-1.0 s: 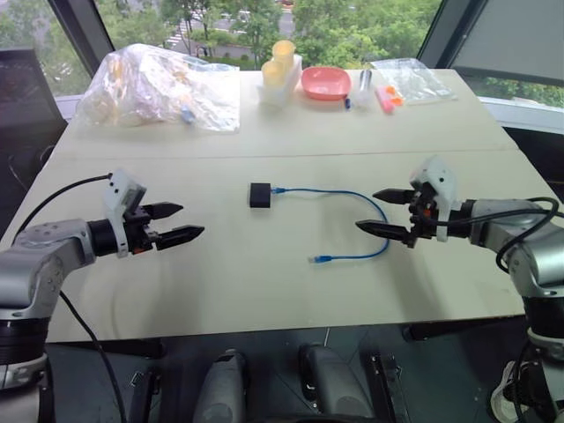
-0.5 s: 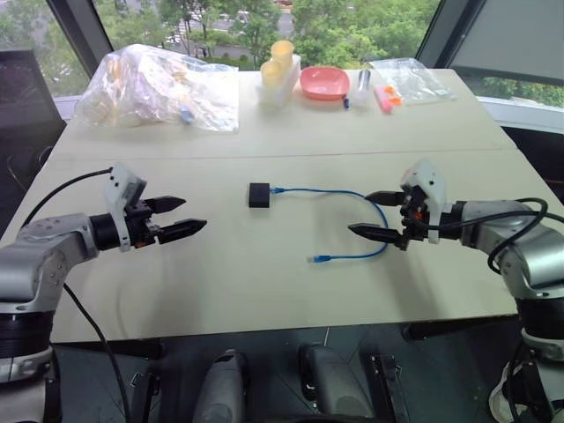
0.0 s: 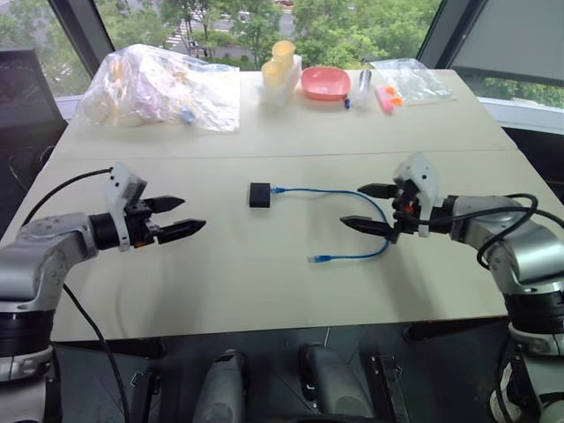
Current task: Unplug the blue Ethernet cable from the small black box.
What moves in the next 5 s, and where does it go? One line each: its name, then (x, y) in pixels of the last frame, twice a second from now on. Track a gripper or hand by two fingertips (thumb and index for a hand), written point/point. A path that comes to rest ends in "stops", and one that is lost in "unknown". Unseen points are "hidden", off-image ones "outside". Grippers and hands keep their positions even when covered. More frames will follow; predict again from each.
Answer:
small black box: (260, 195) (260, 195) (255, 196) (247, 198) (254, 128) (248, 107) (248, 103) (249, 108) (242, 121) (243, 127) (247, 128)
blue Ethernet cable: (341, 219) (341, 219) (339, 222) (336, 226) (333, 181) (331, 167) (336, 165) (339, 170) (328, 176) (341, 182) (338, 183)
left gripper: (185, 201)/(207, 221) (180, 185)/(196, 210) (164, 179)/(184, 204) (151, 192)/(176, 216) (184, 127)/(202, 137) (231, 114)/(245, 121) (243, 107)/(250, 113) (246, 111)/(252, 117) (240, 124)/(246, 130) (240, 129)/(246, 136) (244, 131)/(249, 138)
right gripper: (357, 189)/(339, 219) (301, 166)/(286, 194) (284, 178)/(274, 195) (275, 197)/(273, 202) (285, 114)/(284, 117) (285, 91)/(284, 95) (285, 87)/(284, 92) (288, 92)/(285, 101) (314, 90)/(303, 117) (300, 94)/(294, 113) (279, 101)/(277, 121)

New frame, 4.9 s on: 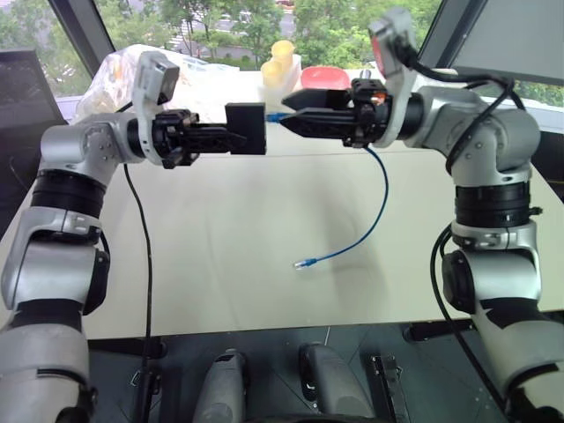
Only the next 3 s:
small black box: (246, 129) (252, 127) (253, 129) (248, 123) (244, 118) (270, 146) (276, 162)
blue Ethernet cable: (340, 183) (330, 182) (329, 182) (342, 184) (355, 187) (366, 207) (367, 210)
left gripper: (242, 131)/(248, 138) (249, 130)/(255, 137) (249, 132)/(255, 139) (246, 127)/(251, 134) (242, 122)/(248, 129) (267, 148)/(272, 156) (273, 164)/(279, 171)
right gripper: (280, 101)/(279, 122) (274, 101)/(270, 120) (273, 112)/(271, 118) (297, 118)/(296, 123) (322, 123)/(321, 128) (350, 144)/(334, 163) (347, 116)/(319, 138)
human hand: outside outside outside outside outside (549, 151)/(554, 165) (507, 119)/(506, 127)

